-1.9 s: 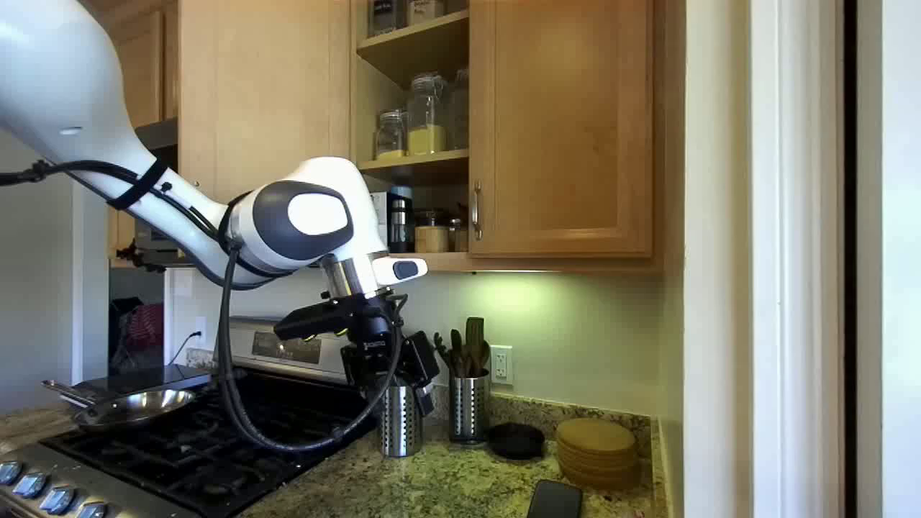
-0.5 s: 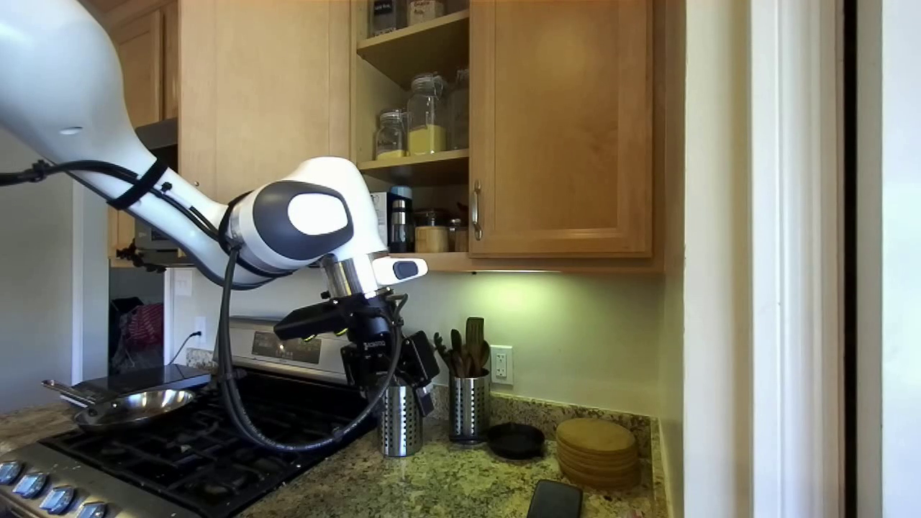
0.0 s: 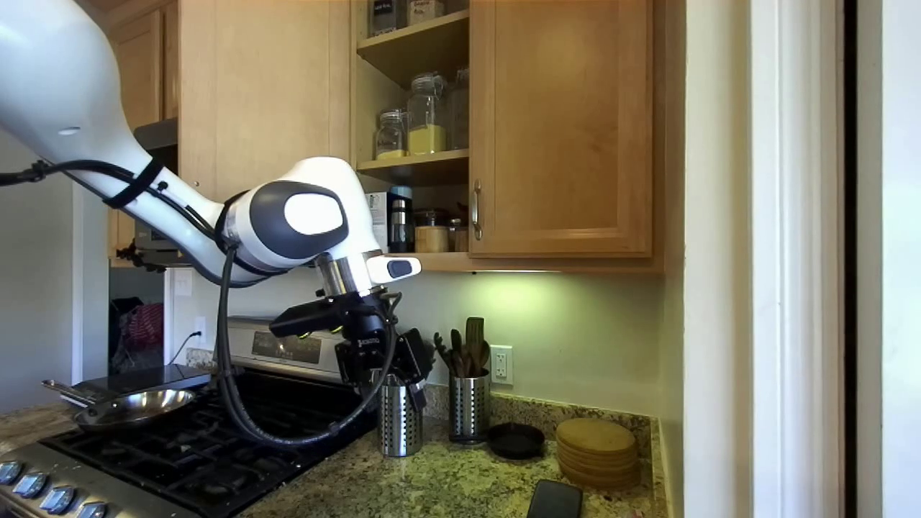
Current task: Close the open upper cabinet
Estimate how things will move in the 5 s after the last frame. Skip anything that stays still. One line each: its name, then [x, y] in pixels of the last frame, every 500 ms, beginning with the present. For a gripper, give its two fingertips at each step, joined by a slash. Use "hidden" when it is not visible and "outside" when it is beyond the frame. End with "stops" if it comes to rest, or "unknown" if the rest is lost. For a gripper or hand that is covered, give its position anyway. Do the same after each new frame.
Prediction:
gripper: [420, 408]/[375, 410] [377, 365]/[336, 366] [348, 310]/[309, 314] [309, 272]/[269, 272] [299, 262]/[259, 263] [288, 246]/[245, 247] [263, 222]/[216, 222] [217, 200]/[165, 197] [196, 187]/[142, 185] [194, 192]/[142, 191] [221, 186]/[177, 191]

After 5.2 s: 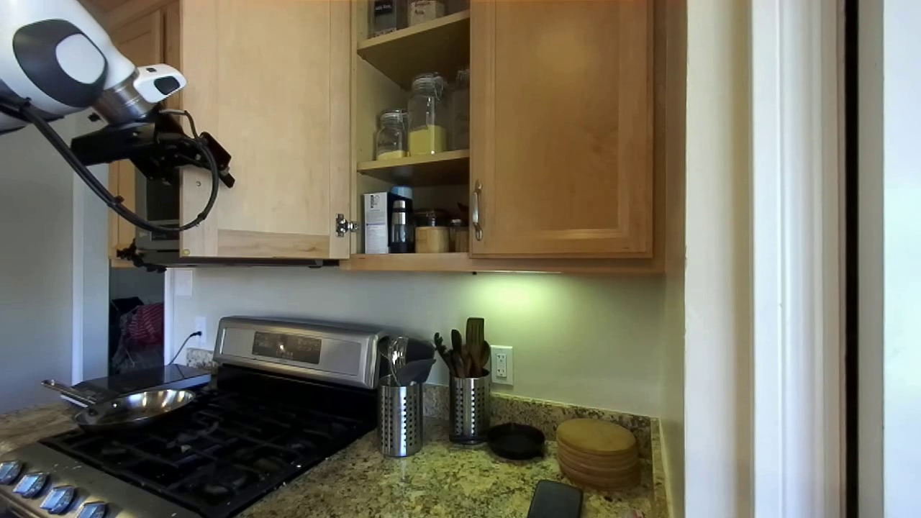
wooden cabinet door: [266, 128] [271, 128] [276, 128] [287, 128] [303, 128] [309, 128] [309, 128] [309, 128] [309, 128] [320, 128] [335, 128]
gripper: [230, 183]/[189, 191] [230, 182]/[191, 190] [245, 188]/[207, 197] [299, 193]/[260, 202] [326, 179]/[281, 184] [311, 160]/[260, 164] [283, 147]/[232, 152] [297, 129]/[251, 138] [321, 128]/[279, 141] [346, 124]/[306, 142] [364, 133]/[325, 153]

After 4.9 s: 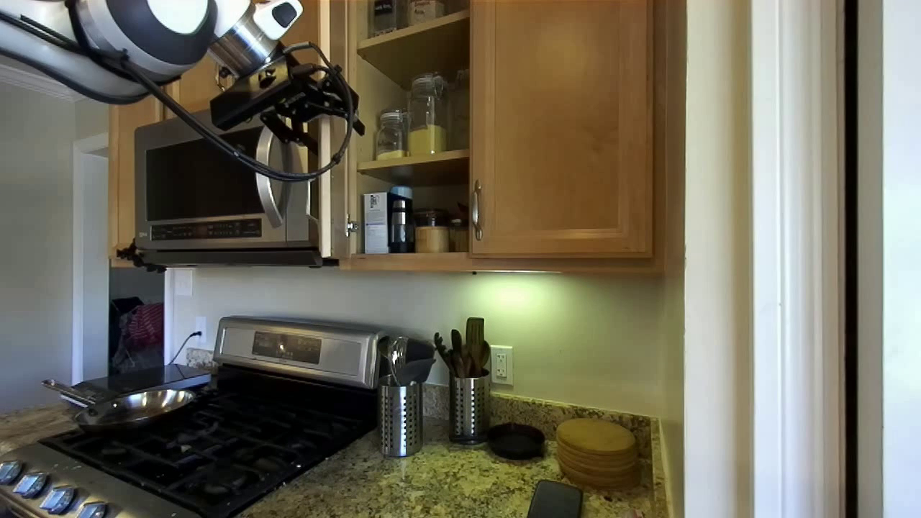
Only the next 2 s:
wooden cabinet door: [331, 128] [363, 128] [384, 128] stops
gripper: [361, 131]/[322, 151] [403, 152]/[367, 174] [403, 141]/[367, 159] [349, 136]/[310, 147] [324, 211]/[282, 216]

